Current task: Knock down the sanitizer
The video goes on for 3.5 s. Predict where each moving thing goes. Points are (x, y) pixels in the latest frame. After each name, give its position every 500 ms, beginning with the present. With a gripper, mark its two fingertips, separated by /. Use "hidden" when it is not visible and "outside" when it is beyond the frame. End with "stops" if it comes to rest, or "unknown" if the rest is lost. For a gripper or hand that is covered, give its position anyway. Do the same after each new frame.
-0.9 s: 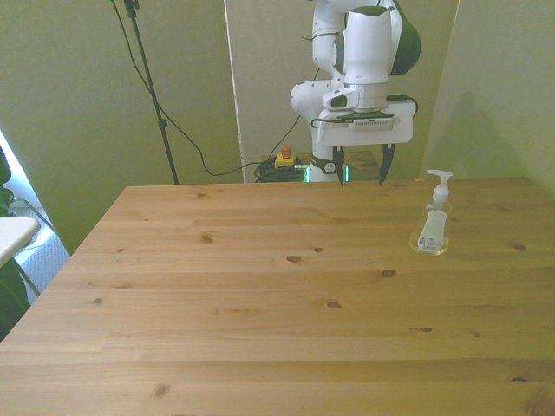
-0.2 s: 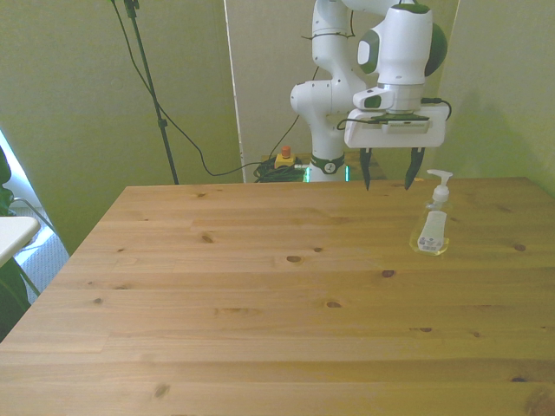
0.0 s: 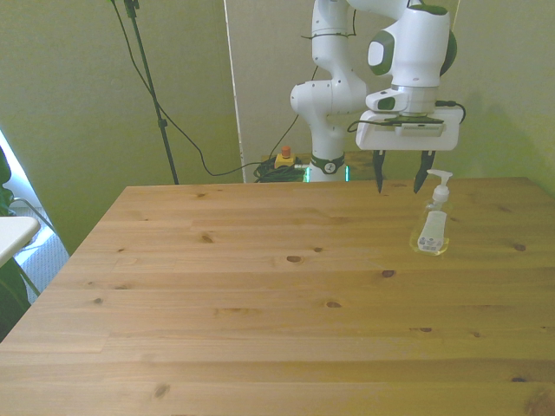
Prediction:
clear sanitizer pump bottle: (433, 221) (433, 221) (433, 221) (433, 223) (454, 286) stops
robot gripper: (380, 193)/(415, 193) (407, 202)/(426, 203) (426, 211)/(429, 211) (425, 218)/(428, 218) (424, 241)/(427, 241) (439, 261)/(441, 261) (444, 255)/(447, 255) (436, 231)/(440, 231)

